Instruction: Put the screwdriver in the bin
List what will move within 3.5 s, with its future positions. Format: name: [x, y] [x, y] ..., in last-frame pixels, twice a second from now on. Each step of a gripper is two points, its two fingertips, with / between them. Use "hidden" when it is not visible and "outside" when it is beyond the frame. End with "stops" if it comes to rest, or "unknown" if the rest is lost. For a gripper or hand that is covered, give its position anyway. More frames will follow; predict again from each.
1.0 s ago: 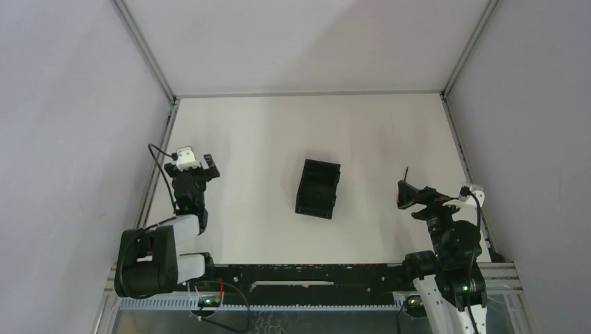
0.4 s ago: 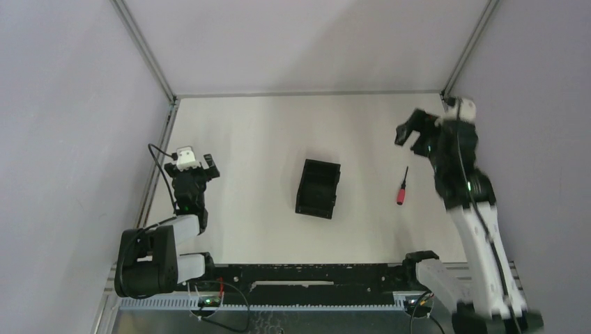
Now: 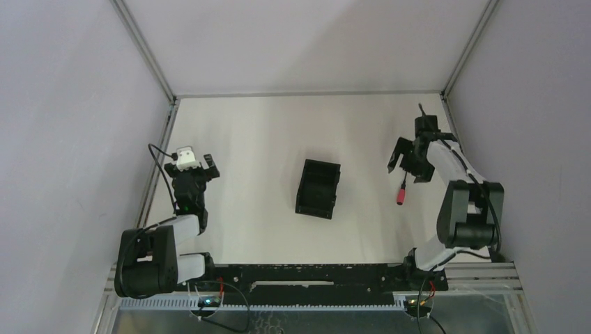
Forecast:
red-handled screwdriver: [403, 187] [400, 186] [410, 169] [359, 167] [320, 181] [318, 193] stops
right gripper: [389, 172]/[415, 182] [398, 184]/[403, 186] [407, 167]/[412, 169] [356, 165]/[361, 165] [317, 179]/[322, 178] [315, 191]/[320, 189] [311, 175]/[328, 170] [326, 174]/[344, 170]

